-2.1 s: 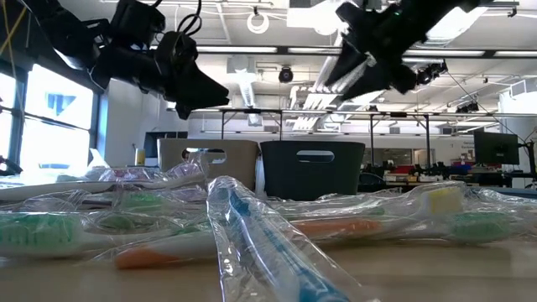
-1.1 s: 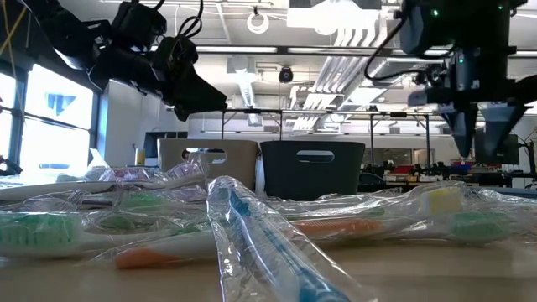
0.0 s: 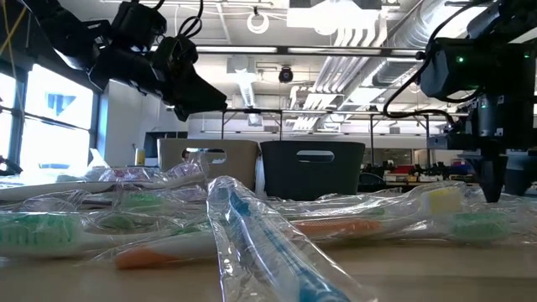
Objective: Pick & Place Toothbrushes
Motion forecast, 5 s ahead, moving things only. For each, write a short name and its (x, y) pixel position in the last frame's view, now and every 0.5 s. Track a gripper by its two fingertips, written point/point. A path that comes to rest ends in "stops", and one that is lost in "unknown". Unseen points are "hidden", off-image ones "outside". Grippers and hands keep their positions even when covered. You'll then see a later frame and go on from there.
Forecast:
wrapped light blue toothbrush: (506, 199) (502, 199) (455, 167) (408, 136) (361, 105) (338, 96) (316, 93) (305, 124) (303, 149) (305, 154) (305, 154)
robot's left gripper: (227, 107)/(226, 100) (227, 105)/(226, 98) (216, 79)/(215, 71) (208, 68)/(207, 61) (202, 76)/(205, 74) (200, 82)/(203, 81) (198, 89)/(201, 87) stops
robot's right gripper: (499, 208)/(514, 208) (505, 209)/(506, 209) (461, 181)/(461, 181) (386, 120)/(386, 120) (346, 92)/(346, 92) (321, 81)/(321, 81) (303, 81)/(303, 81) (293, 114)/(293, 115) (291, 140)/(291, 140) (293, 146)/(294, 146) (291, 143)/(295, 147)

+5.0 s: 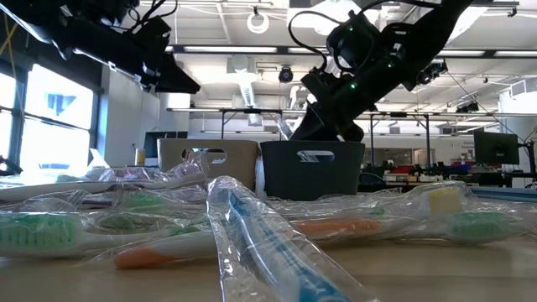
robot's left gripper: (197, 91)/(200, 89) (197, 92)/(200, 90) (198, 91)/(200, 89) (200, 89)/(202, 83) (201, 82)/(202, 75) (186, 90)/(188, 82) (187, 83)/(189, 73) (199, 110)/(206, 104) (173, 147)/(181, 140) (171, 148)/(181, 140) (187, 166)/(198, 159)
robot's right gripper: (291, 143)/(295, 147) (288, 119)/(294, 127) (294, 61)/(297, 72) (304, 46)/(305, 58) (322, 44)/(322, 45) (334, 38)/(334, 38) (365, 61)/(365, 61) (372, 61)/(372, 61) stops

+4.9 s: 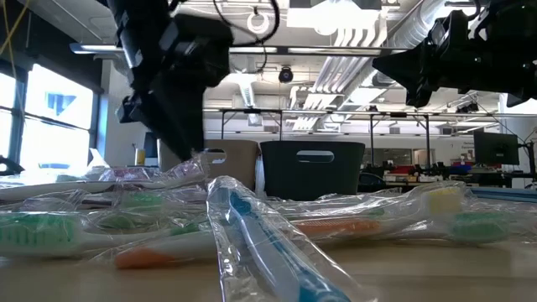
wrapped purple toothbrush: (97, 186) (96, 187) (96, 188) (101, 175) (129, 148) (142, 138) (141, 158) (141, 165) (140, 173) (139, 177) (138, 177)
wrapped orange toothbrush with pale bristles: (38, 182) (38, 182) (38, 182) (40, 179) (53, 167) (63, 159) (60, 170) (59, 173) (57, 176) stops
wrapped maroon and white toothbrush: (189, 191) (189, 191) (189, 191) (197, 190) (215, 181) (227, 178) (234, 185) (235, 188) (236, 191) (234, 194) (233, 195)
robot's left gripper: (186, 159)/(197, 152) (182, 186)/(193, 181) (185, 186)/(194, 182) (186, 180)/(186, 180) (236, 128)/(236, 128) (228, 138)/(228, 138) (227, 142)/(227, 142) (225, 150)/(225, 150) (228, 167)/(228, 167) (227, 169)/(232, 164) (195, 171)/(197, 167)

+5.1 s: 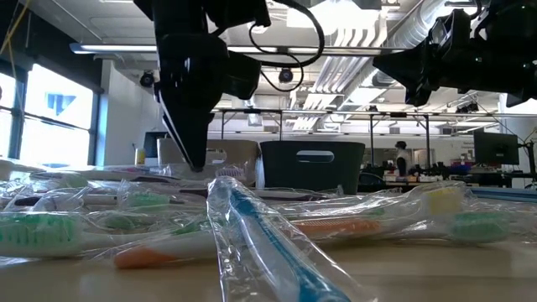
wrapped purple toothbrush: (138, 177) (138, 177) (138, 177) (140, 179) (140, 180) (157, 137) (183, 79) (213, 43) (235, 49) (258, 55) (260, 52)
wrapped orange toothbrush with pale bristles: (55, 178) (55, 178) (55, 178) (55, 178) (55, 178) (75, 158) (82, 157) (67, 187) stops
robot's left gripper: (195, 171)/(196, 167) (195, 169)/(195, 164) (192, 183)/(193, 181) (189, 196)/(190, 196) (190, 196)/(191, 195) (203, 155)/(203, 154) (228, 72)/(228, 71) (240, 18)/(241, 17) (256, 41)/(256, 40) (274, 35)/(274, 34) (275, 29)/(275, 28)
robot's right gripper: (373, 62)/(373, 62) (373, 62)/(373, 62) (373, 62)/(373, 62) (373, 62)/(373, 62) (373, 62)/(373, 62) (373, 62)/(373, 62) (373, 62)/(373, 62) (373, 62)/(373, 62) (373, 61)/(373, 61) (373, 57)/(373, 57) (372, 50)/(370, 54)

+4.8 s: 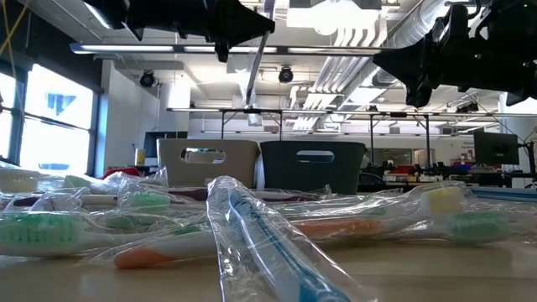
robot's right gripper: (373, 57)/(373, 58) (345, 47)/(343, 58) (292, 52)/(292, 63) (273, 36)/(275, 49) (266, 40)/(269, 55) (245, 50)/(249, 65) (246, 49)/(248, 60) (247, 52)/(248, 56) stops

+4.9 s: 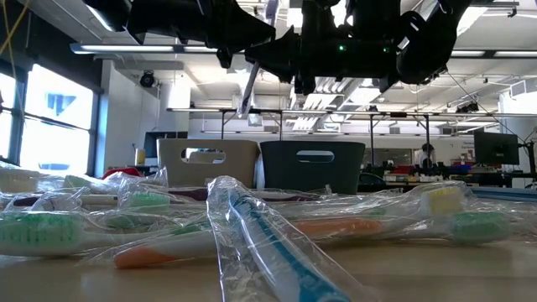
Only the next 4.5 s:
wrapped purple toothbrush: (258, 57) (258, 57) (258, 58) (258, 61) (259, 63) (261, 66) (266, 71) (271, 75) (276, 89) (279, 104)
robot's left gripper: (276, 37)/(276, 33) (274, 44)/(274, 40) (274, 45)/(274, 42) (275, 54)/(277, 43) (275, 54)/(277, 43) (248, 46)/(248, 35) (196, 50)/(194, 40) (159, 45)/(153, 35) (154, 61)/(148, 51) (152, 66)/(146, 56)
robot's right gripper: (247, 53)/(247, 55) (247, 53)/(247, 56) (247, 53)/(248, 56) (247, 52)/(248, 55) (247, 52)/(248, 55) (249, 66)/(249, 68) (251, 73)/(252, 75) (266, 75)/(267, 76) (262, 89)/(264, 89) (278, 115)/(279, 115)

